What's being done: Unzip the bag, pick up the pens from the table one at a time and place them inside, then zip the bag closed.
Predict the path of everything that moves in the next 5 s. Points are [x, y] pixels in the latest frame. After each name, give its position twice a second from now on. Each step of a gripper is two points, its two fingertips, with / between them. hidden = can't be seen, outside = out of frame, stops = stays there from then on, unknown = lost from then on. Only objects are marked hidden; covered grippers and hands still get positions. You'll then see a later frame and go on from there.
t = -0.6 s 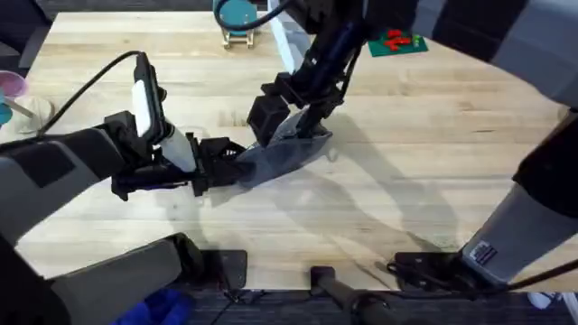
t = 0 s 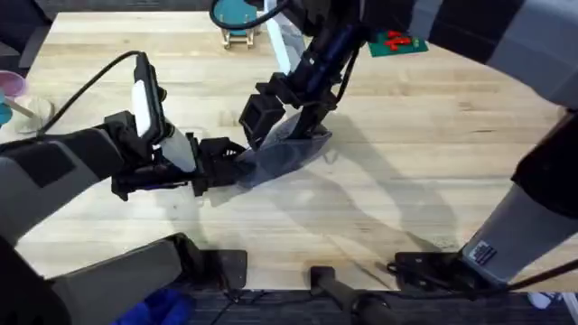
robot's right gripper: [255, 145]/[290, 137] [251, 141]/[286, 132] [240, 125]/[274, 116] [243, 87]/[287, 68] [241, 98]/[287, 71] [243, 102]/[293, 83] [244, 117]/[291, 99] [250, 133]/[294, 117] [249, 141]/[291, 127] [253, 147]/[290, 133] [269, 144]/[285, 137]

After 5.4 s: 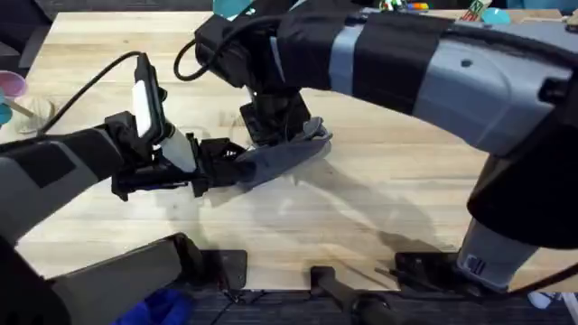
robot's left gripper: [253, 159]/[253, 159] [253, 159]/[253, 159] [253, 158]/[253, 158] [254, 157]/[254, 157] [255, 155]/[255, 155] [255, 156]/[255, 156] [255, 157]/[255, 157] [255, 157]/[255, 157] [249, 140]/[262, 176] [242, 127]/[254, 162] [210, 99]/[230, 128]
robot's right gripper: [279, 140]/[280, 139] [280, 136]/[281, 136] [283, 127]/[283, 127] [309, 113]/[309, 113] [333, 99]/[333, 99] [343, 113]/[343, 114] [340, 117]/[341, 117] [334, 112]/[372, 119] [333, 96]/[374, 102] [336, 90]/[379, 94] [326, 60]/[375, 58]

